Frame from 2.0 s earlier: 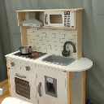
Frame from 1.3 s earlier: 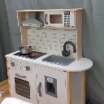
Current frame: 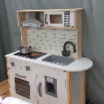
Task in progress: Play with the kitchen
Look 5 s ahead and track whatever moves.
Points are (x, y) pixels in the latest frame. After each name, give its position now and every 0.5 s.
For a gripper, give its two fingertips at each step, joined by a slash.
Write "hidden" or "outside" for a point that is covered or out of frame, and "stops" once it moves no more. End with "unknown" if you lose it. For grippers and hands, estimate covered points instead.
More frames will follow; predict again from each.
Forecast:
white robot gripper: (0, 84)/(5, 95) (1, 84)/(6, 95) (3, 84)/(8, 95) (5, 84)/(9, 95) (6, 83)/(10, 94) (8, 80)/(11, 92) (11, 79)/(14, 90) (13, 78)/(15, 89) (16, 77)/(17, 88) (17, 75)/(17, 87) (17, 73)/(18, 85)

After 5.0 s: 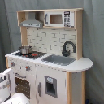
white oven door with window and gray handle: (23, 88) (23, 88) (23, 88) (23, 88) (23, 88) (23, 88) (23, 88) (22, 89) (20, 89) (18, 90) (15, 91)
white robot gripper: (17, 73)/(18, 85) (17, 73)/(18, 84) (18, 74)/(18, 85) (24, 76)/(24, 87) (26, 76)/(26, 86) (26, 75)/(26, 84) (25, 73)/(25, 83) (24, 76)/(24, 80) (21, 78)/(22, 80) (18, 79)/(18, 81) (14, 80)/(14, 82)

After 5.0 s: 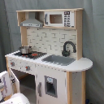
white oven door with window and gray handle: (15, 91) (13, 91) (12, 91) stops
white robot gripper: (14, 80)/(14, 82) (12, 79)/(12, 82) (10, 77)/(12, 82) (6, 76)/(8, 85) (1, 73)/(4, 84) (0, 71)/(1, 81) (0, 67)/(1, 78) (0, 65)/(0, 75) (0, 63)/(0, 73) (0, 61)/(0, 72) (0, 60)/(2, 70)

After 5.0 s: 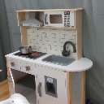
white robot gripper: (0, 60)/(2, 70) (0, 58)/(3, 69) (1, 56)/(5, 66) (2, 56)/(5, 66) (4, 58)/(6, 68) (6, 60)/(6, 70) (10, 61)/(9, 70) (15, 65)/(13, 72) (17, 70)/(16, 76) (21, 72)/(19, 78) (23, 72)/(22, 78)

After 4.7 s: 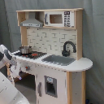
white robot gripper: (22, 72)/(21, 79) (23, 72)/(23, 78) (24, 72)/(23, 78) (24, 73)/(23, 78) (24, 76)/(22, 80) (24, 77)/(22, 82) (23, 79)/(22, 84) (22, 80)/(20, 86) (18, 82)/(17, 87) (15, 82)/(13, 87) (11, 82)/(10, 87)

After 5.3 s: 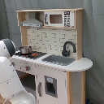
white robot gripper: (9, 82)/(8, 88) (9, 81)/(8, 87) (9, 80)/(8, 86) (10, 80)/(8, 86) (10, 80)/(9, 85) (10, 80)/(9, 85) (10, 80)/(8, 85) (9, 79)/(8, 85) (9, 79)/(8, 85) (9, 79)/(8, 85) (8, 79)/(7, 84)

